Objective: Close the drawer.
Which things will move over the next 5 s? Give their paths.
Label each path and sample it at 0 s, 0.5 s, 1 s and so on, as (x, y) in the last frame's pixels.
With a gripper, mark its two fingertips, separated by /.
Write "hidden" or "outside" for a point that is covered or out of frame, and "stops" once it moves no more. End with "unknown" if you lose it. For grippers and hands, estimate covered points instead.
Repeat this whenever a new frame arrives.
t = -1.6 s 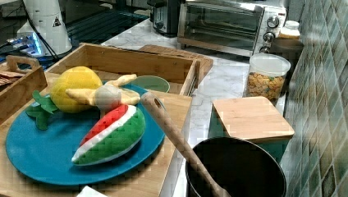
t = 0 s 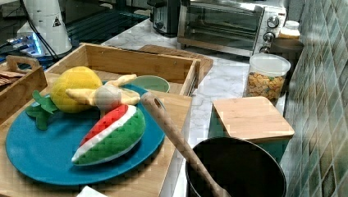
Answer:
wooden drawer: (126, 76) (126, 76) (126, 76) (126, 76) (126, 76) (126, 77) (124, 79) (119, 84) hidden hidden hidden
light green bowl: (148, 88) (148, 88) (148, 88) (148, 88) (148, 88) (148, 88) (146, 92) (144, 94) hidden hidden hidden
robot gripper: outside outside outside (149, 48)/(152, 48) (152, 53)/(156, 53) (153, 58)/(157, 58) (148, 59)/(152, 59) (142, 63)/(147, 63) (133, 75)/(138, 75) (125, 85)/(129, 86) (123, 88)/(128, 88)

